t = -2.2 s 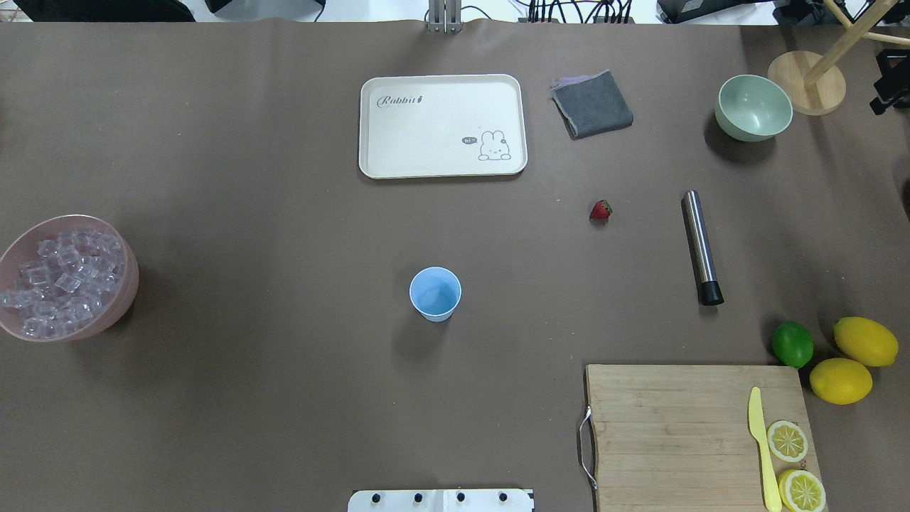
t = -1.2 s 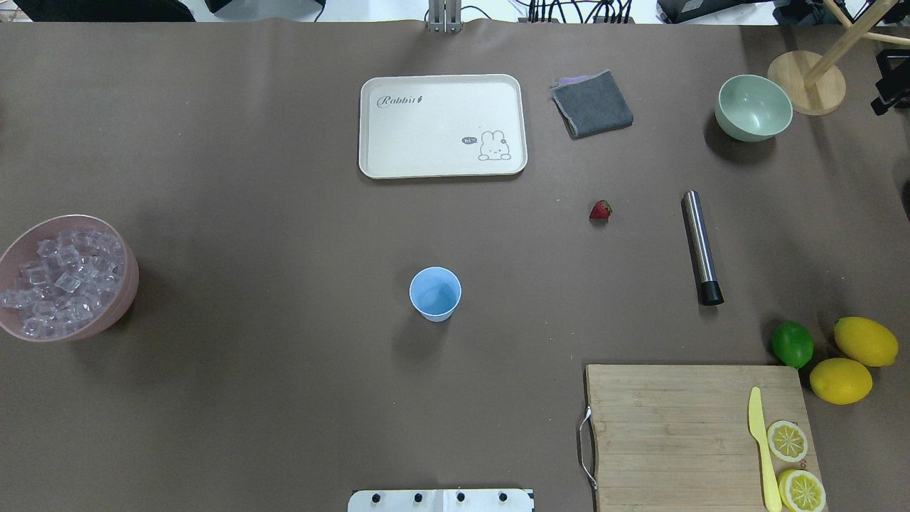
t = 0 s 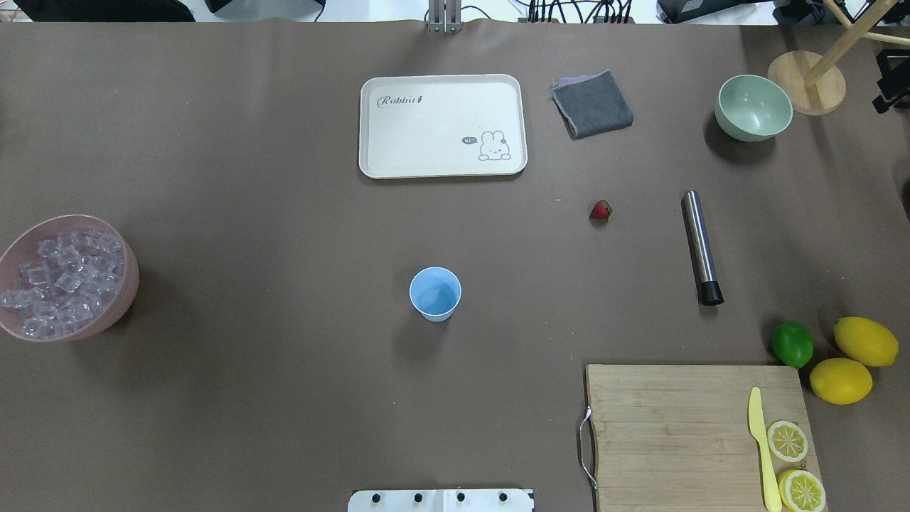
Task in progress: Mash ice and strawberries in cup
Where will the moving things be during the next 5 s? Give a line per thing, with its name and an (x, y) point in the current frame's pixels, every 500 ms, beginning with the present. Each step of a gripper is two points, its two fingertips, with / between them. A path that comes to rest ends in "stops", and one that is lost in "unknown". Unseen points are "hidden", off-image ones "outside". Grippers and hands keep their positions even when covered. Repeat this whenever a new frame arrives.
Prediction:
robot's left gripper: outside outside outside outside (69, 125)/(104, 153) (80, 163)/(102, 204) (68, 203)/(79, 250) (64, 216)/(66, 264) (79, 238)/(76, 287) (87, 254)/(81, 302) (93, 263)/(86, 312)
robot's right gripper: (880, 107)/outside (880, 107)/outside (880, 107)/outside (878, 108)/outside (878, 108)/outside (870, 112)/outside (843, 125)/(909, 126) (840, 127)/(907, 128) (850, 131)/outside (862, 135)/outside (864, 136)/outside

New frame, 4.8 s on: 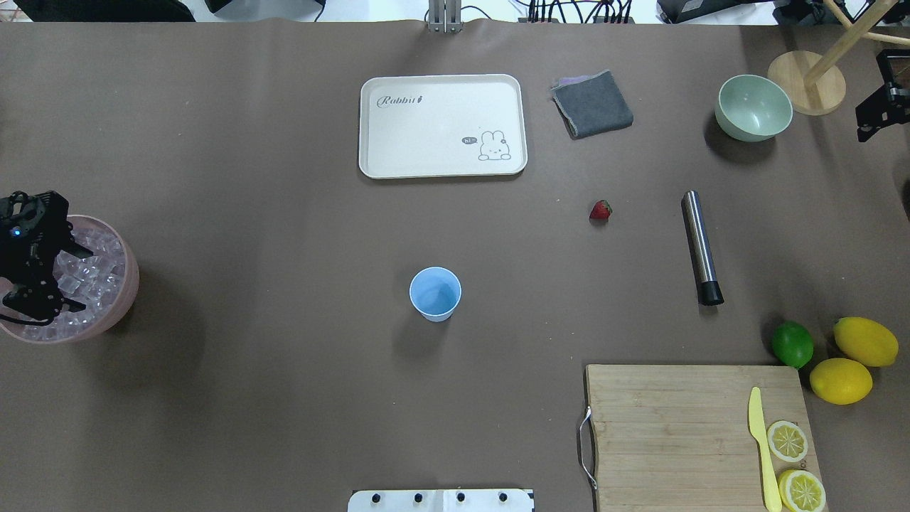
clear ice cube: (90, 276) (90, 282) (94, 280) (90, 265) (116, 240) (179, 185) (236, 159) (336, 202) (399, 251) (426, 277) (438, 289)
robot's left gripper: (93, 259)/(85, 309) (96, 271)/(91, 307) (97, 274)/(94, 293) (92, 259)/(90, 274) (107, 214)/(106, 229) (171, 155)/(173, 169) (248, 148)/(254, 159) (338, 194)/(347, 203) (391, 238)/(401, 247) (427, 271)/(438, 281) (433, 274)/(444, 284)
robot's right gripper: (864, 136)/outside (862, 133)/outside (858, 130)/outside (853, 129)/outside (849, 132)/outside (833, 139)/(901, 138) (793, 136)/(859, 130) (786, 137)/(852, 130) (797, 135)/(864, 127) (804, 135)/(873, 127) (809, 139)/(878, 131)

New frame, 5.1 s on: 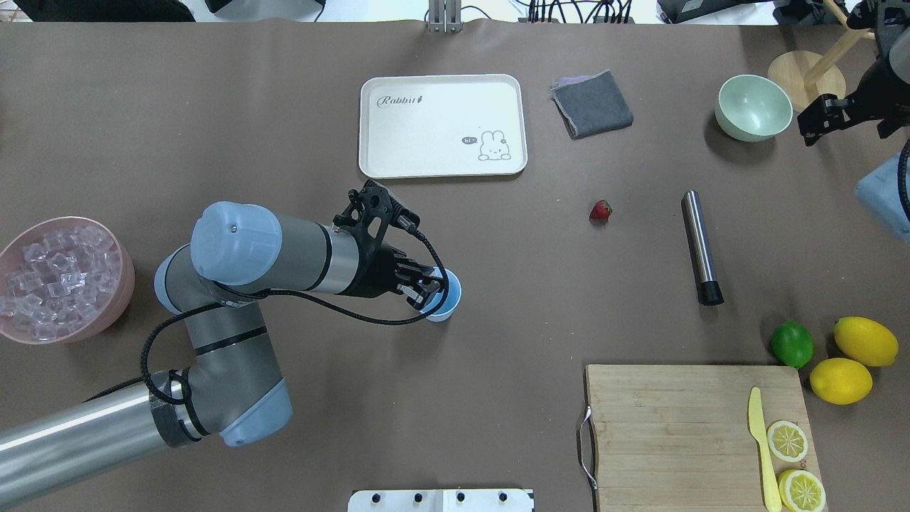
robot's left gripper: (434, 273)/(444, 283) (422, 256)/(449, 285) (362, 214)/(391, 248) (238, 158)/(258, 193) (96, 150)/(109, 188) (56, 171)/(62, 213) (46, 200)/(47, 247) (58, 218)/(57, 266) (80, 233)/(77, 281) (79, 239)/(75, 288) (79, 241)/(75, 289)
robot's right gripper: (810, 139)/(878, 131) (811, 139)/(880, 131) (806, 137)/(874, 129) (790, 145)/(857, 136) (760, 159)/(824, 147) (762, 163)/(826, 151) (770, 164)/(836, 154) (785, 173)/(852, 165) (796, 177)/(865, 169) (804, 181)/(873, 174) (805, 181)/(875, 175)

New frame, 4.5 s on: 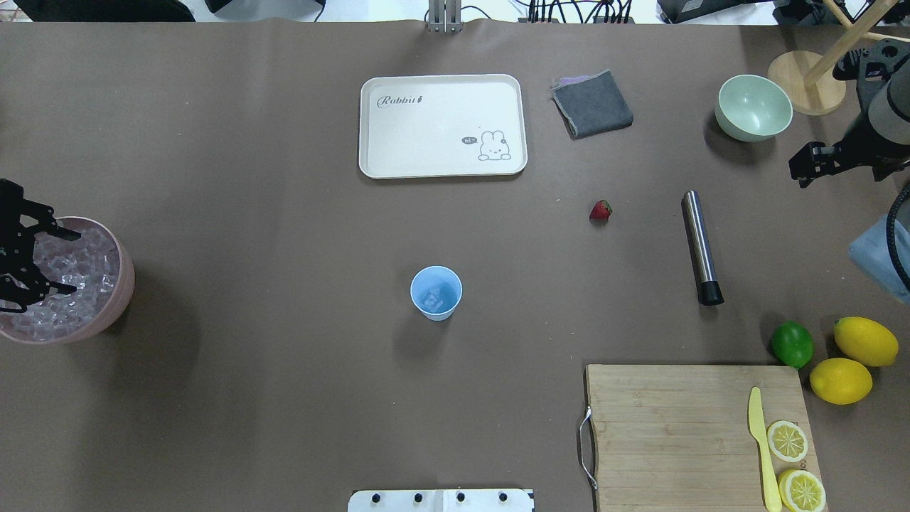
clear ice cube: (90, 272) (89, 272) (89, 273) (87, 272) (83, 255) (90, 218) (135, 180) (219, 171) (345, 200) (427, 242) (436, 265)
robot's left gripper: (79, 239)/(75, 288) (79, 242)/(75, 290) (80, 263)/(77, 291) (87, 264)/(86, 280) (75, 252)/(74, 264) (86, 204)/(86, 215) (126, 169)/(127, 178) (214, 160)/(218, 168) (343, 188)/(350, 196) (426, 239)/(434, 247) (431, 258)/(439, 266)
robot's right gripper: (804, 181)/(873, 174) (805, 181)/(875, 175) (808, 179)/(878, 173) (806, 178)/(876, 172) (800, 177)/(869, 170) (785, 178)/(853, 171) (765, 180)/(831, 171) (757, 184)/(823, 173) (756, 185)/(822, 175) (764, 185)/(831, 174) (768, 186)/(835, 176)

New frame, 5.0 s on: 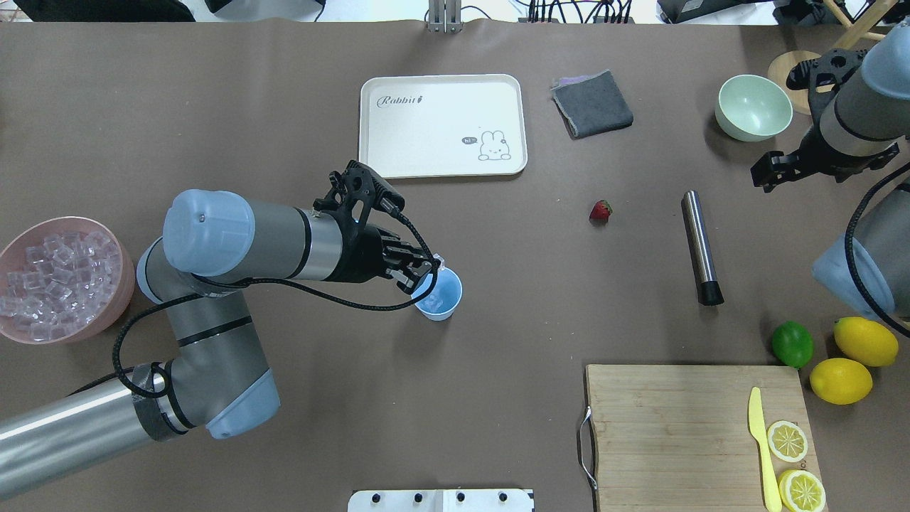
clear ice cube: (437, 263) (433, 277) (430, 292) stops
robot's left gripper: (430, 256)/(438, 264) (433, 274)/(441, 282) (427, 273)/(437, 283) (384, 245)/(416, 282) (294, 211)/(315, 252) (189, 194)/(201, 239) (108, 187)/(110, 235) (85, 194)/(82, 244) (84, 202)/(76, 252) (78, 211)/(69, 262) (62, 229)/(51, 281)
robot's right gripper: (768, 186)/(835, 176) (768, 186)/(836, 176) (768, 186)/(835, 176) (767, 187)/(834, 177) (765, 190)/(831, 180) (762, 193)/(828, 184) (762, 196)/(828, 187) (775, 208)/(842, 200) (793, 218)/(861, 213) (818, 224)/(888, 221) (822, 226)/(893, 223)

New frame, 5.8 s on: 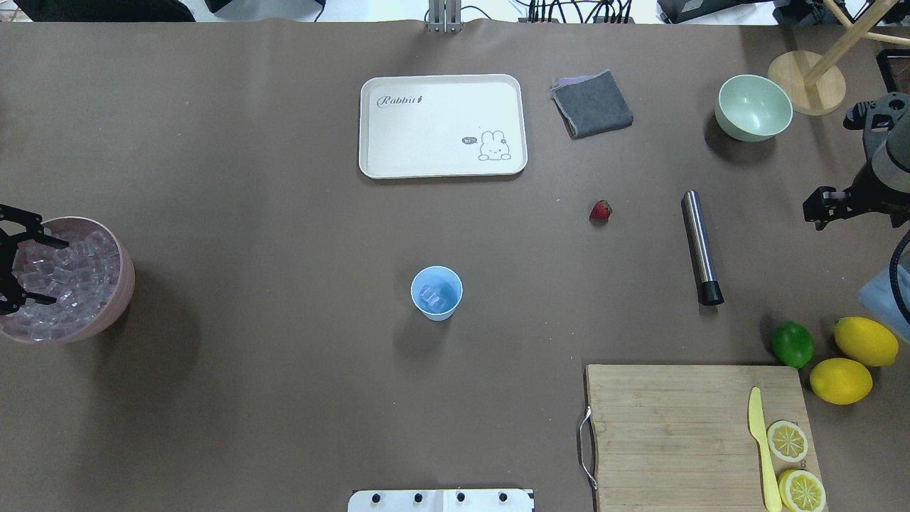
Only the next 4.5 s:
pink bowl of ice: (61, 282) (66, 278) (71, 275) (75, 272) stops
clear ice cube: (65, 266) (75, 263) (84, 260) (94, 258) (81, 213) (84, 182) (133, 170) (204, 169) (340, 213) (412, 257)
robot's left gripper: (67, 247)/(55, 298) (70, 250)/(59, 299) (79, 261)/(74, 285) (99, 246)/(93, 270) (90, 201)/(86, 225) (80, 170)/(78, 193) (121, 146)/(123, 165) (220, 160)/(227, 178) (335, 200)/(347, 217) (409, 249)/(424, 267)
robot's right gripper: (821, 224)/(891, 221) (824, 226)/(895, 223) (824, 225)/(894, 222) (820, 222)/(891, 219) (795, 207)/(864, 203) (772, 206)/(838, 198) (761, 202)/(827, 194) (759, 203)/(824, 194) (764, 197)/(831, 187) (770, 194)/(837, 185)

